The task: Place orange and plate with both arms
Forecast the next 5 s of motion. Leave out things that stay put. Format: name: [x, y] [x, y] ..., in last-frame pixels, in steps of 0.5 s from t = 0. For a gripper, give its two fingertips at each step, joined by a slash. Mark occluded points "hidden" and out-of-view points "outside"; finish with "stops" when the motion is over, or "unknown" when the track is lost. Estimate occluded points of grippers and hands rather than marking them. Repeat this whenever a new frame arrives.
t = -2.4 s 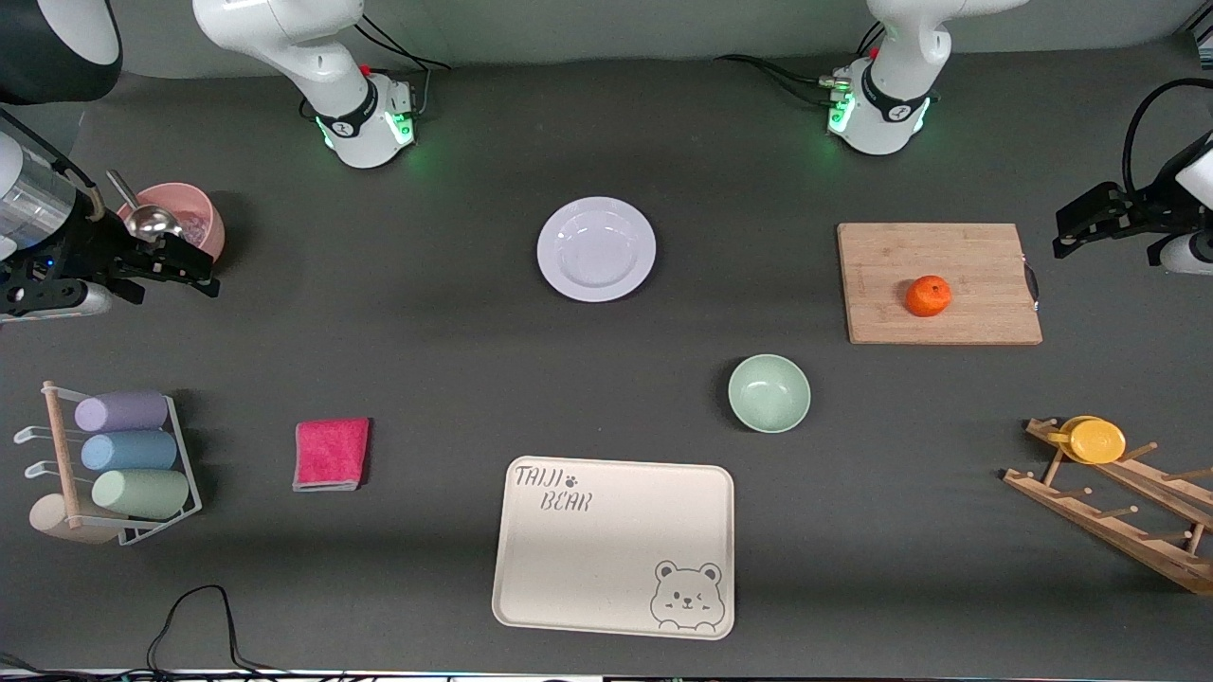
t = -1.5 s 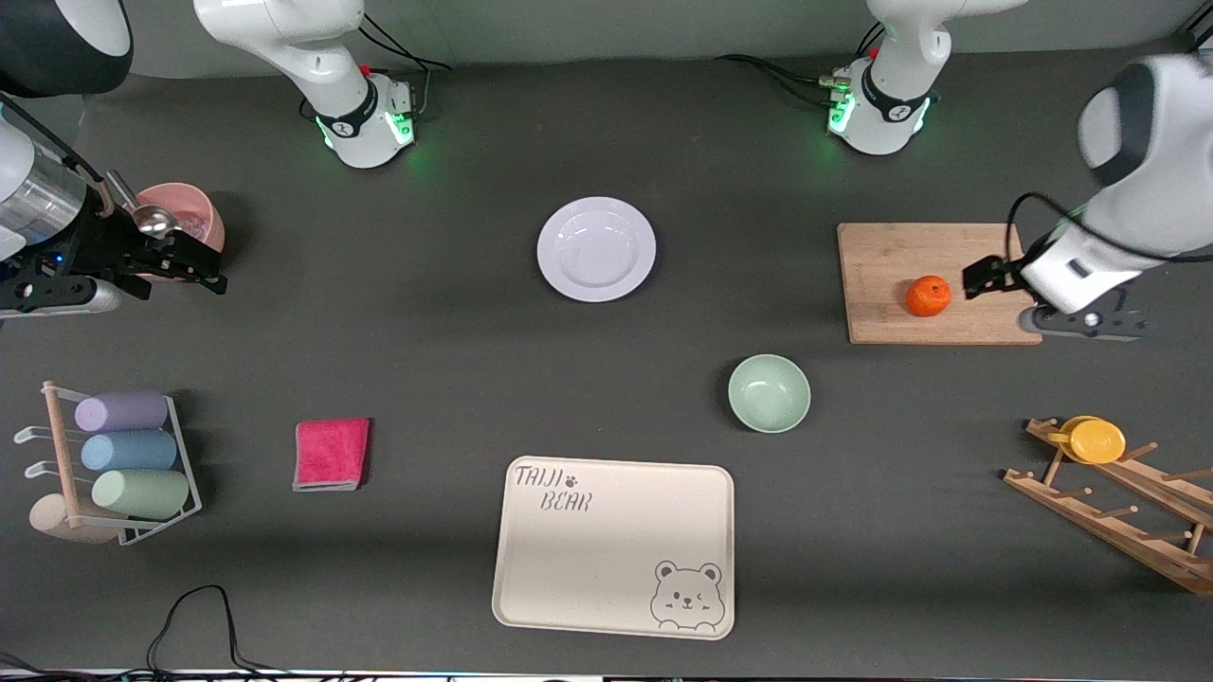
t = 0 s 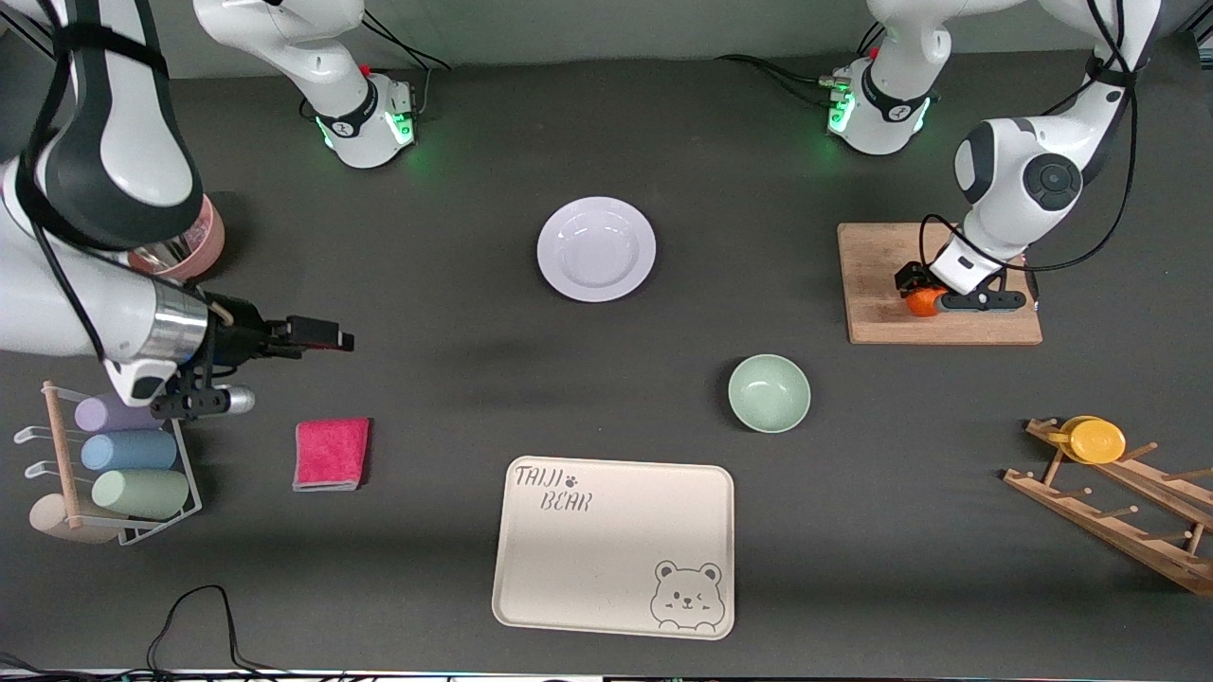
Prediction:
orange: [925, 297] [875, 283] [825, 268] [731, 234] [648, 214] [616, 219] [595, 239] [597, 250] stops
robot's left gripper: [905, 293]/[952, 292] [913, 293]/[948, 292] [867, 272]/[908, 275] [702, 218]/[744, 215] [628, 207]/[667, 202] [597, 215]/[631, 207] [577, 239]/[609, 230] [568, 256]/[614, 243] [665, 257]/[725, 248] [917, 258]/[988, 258] [1032, 191]/[1117, 193]
robot's right gripper: [302, 351]/[351, 345] [363, 384]/[397, 388] [388, 405]/[408, 420] [407, 418]/[413, 441] [421, 358]/[426, 365] [441, 322]/[448, 322] [461, 302]/[470, 302] [483, 287]/[493, 285] [519, 263]/[530, 259] [534, 257]/[545, 245] [540, 257]/[550, 241]

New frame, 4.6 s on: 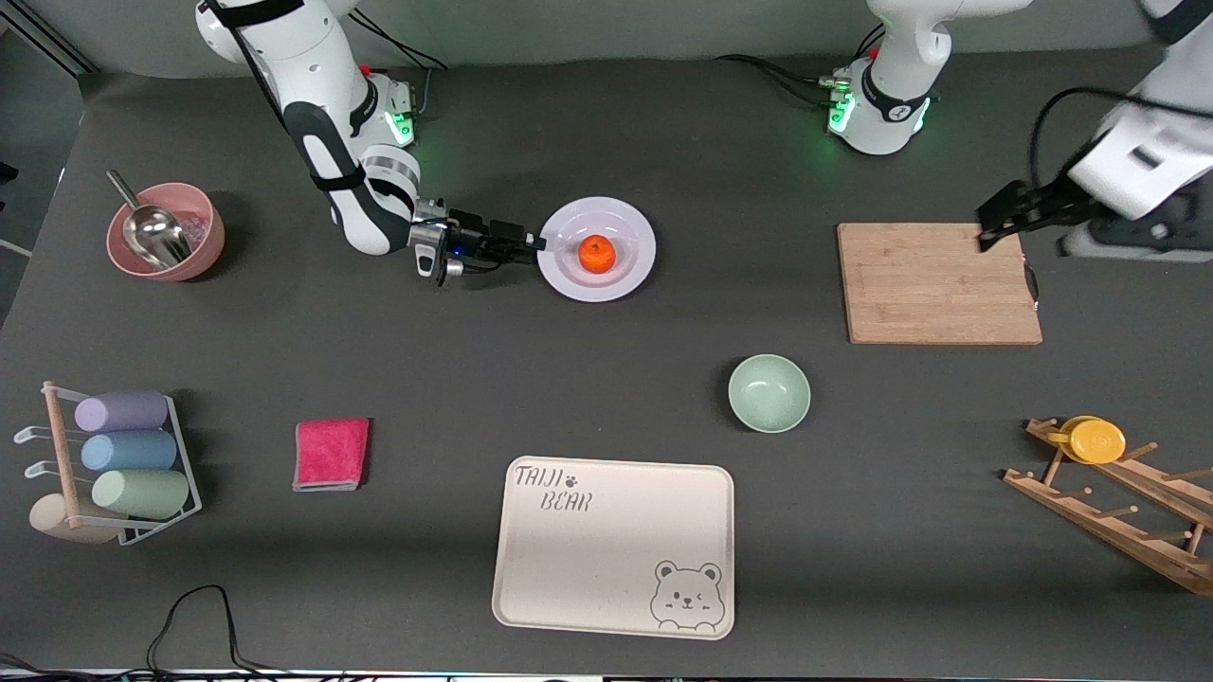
orange: [597, 254] [597, 254] [597, 254] [597, 257] [597, 261] [597, 266] [602, 296] [595, 364] [581, 466] [584, 538] [593, 558]
pale lavender plate: [597, 248] [597, 248] [597, 248] [597, 251] [597, 256] [597, 260] [603, 291] [595, 358] [583, 458] [586, 531] [595, 551]
robot's left gripper: [983, 245]/[1058, 248] [1041, 197]/[1125, 198] [1040, 225]/[1123, 226] [1059, 217]/[1141, 216] [1058, 207]/[1143, 208] [1063, 209]/[1148, 210] [1073, 211]/[1158, 210] [1075, 215]/[1160, 214] [1077, 220]/[1161, 218] stops
robot's right gripper: [534, 257]/[545, 245] [543, 255]/[552, 239] [547, 256]/[556, 235] [554, 260]/[559, 246] [559, 257]/[559, 255] [555, 265]/[555, 263] [556, 297]/[556, 296] [546, 364]/[547, 364] [521, 465]/[521, 465] [535, 536]/[535, 536] [544, 547]/[544, 548]

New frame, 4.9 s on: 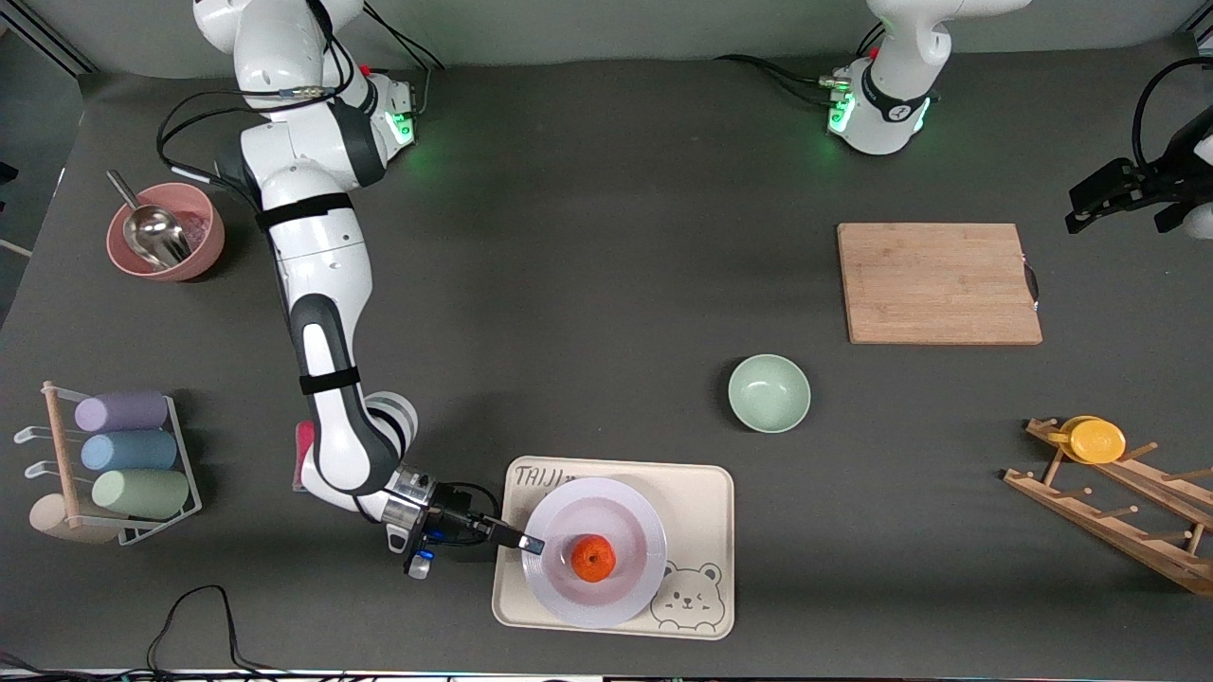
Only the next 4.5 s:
robot's right gripper: [542, 547]/[543, 548] [552, 544]/[552, 544] [552, 541]/[556, 544] [526, 546]/[539, 549] [451, 554]/[486, 545] [333, 496]/[384, 477] [240, 404]/[305, 389] [186, 361]/[255, 349] [159, 334]/[228, 325] [149, 281]/[216, 270]

